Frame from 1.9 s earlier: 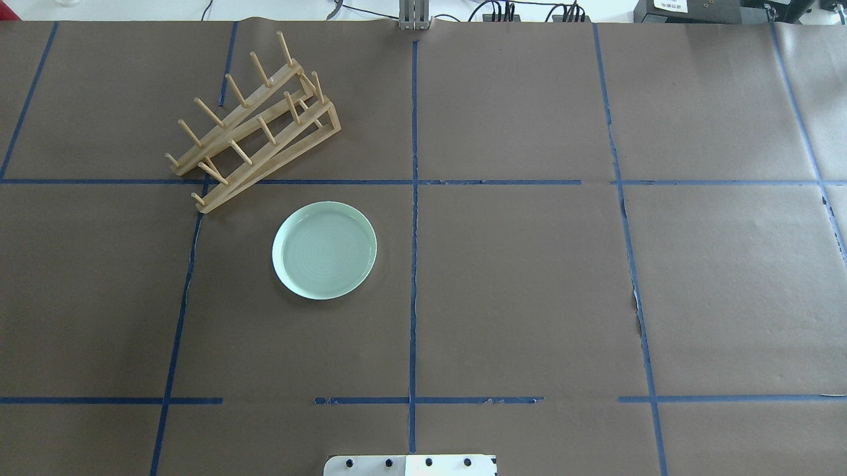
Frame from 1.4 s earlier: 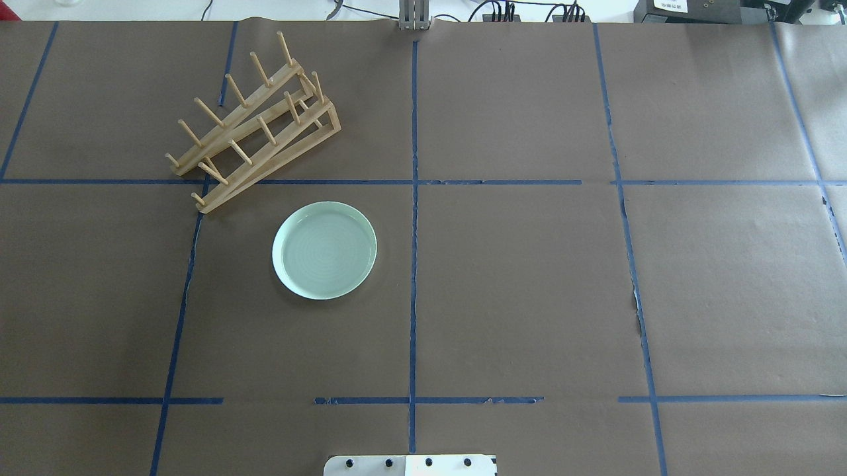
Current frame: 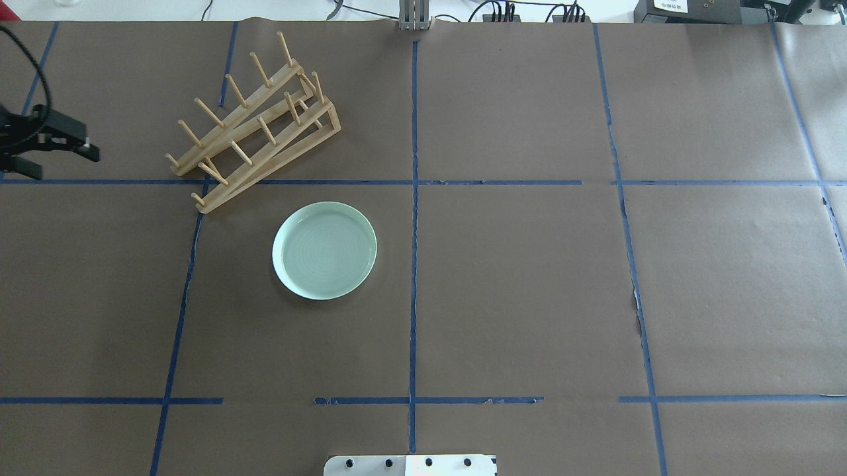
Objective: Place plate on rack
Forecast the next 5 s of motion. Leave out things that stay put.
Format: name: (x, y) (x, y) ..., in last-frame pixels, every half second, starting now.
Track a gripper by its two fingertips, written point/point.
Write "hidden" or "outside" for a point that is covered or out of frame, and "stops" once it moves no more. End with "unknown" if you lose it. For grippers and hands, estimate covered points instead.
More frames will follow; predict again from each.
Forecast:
pale green plate: (324, 250) (324, 250) (324, 250) (324, 250) (324, 250) (320, 249) (321, 231) (326, 165) (317, 116) (279, 37) (272, 26)
robot's left gripper: (77, 173)/(131, 155) (247, 214)/(302, 197) (324, 244)/(374, 231) (342, 243)/(384, 234) (348, 242)/(380, 237) (353, 241)/(376, 238) (366, 225)/(368, 224) (362, 130)/(364, 129) (323, 37)/(324, 36) outside outside

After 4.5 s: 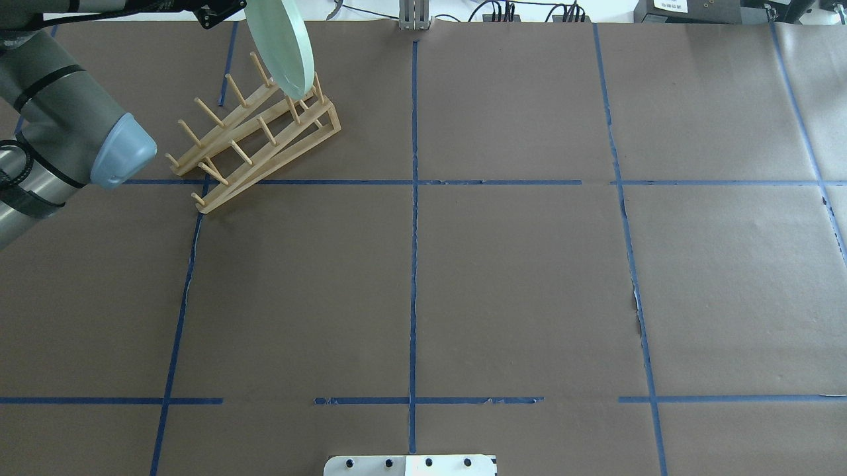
pale green plate: (279, 37) (272, 26) (265, 15) (270, 24) (280, 42) (283, 56) (285, 63) stops
robot's left gripper: outside outside outside outside (278, 5)/(278, 4) (282, 24)/(283, 23) (281, 29)/(281, 28) (273, 37)/(283, 10) (222, 31)/outside (56, 31)/(100, 10) outside

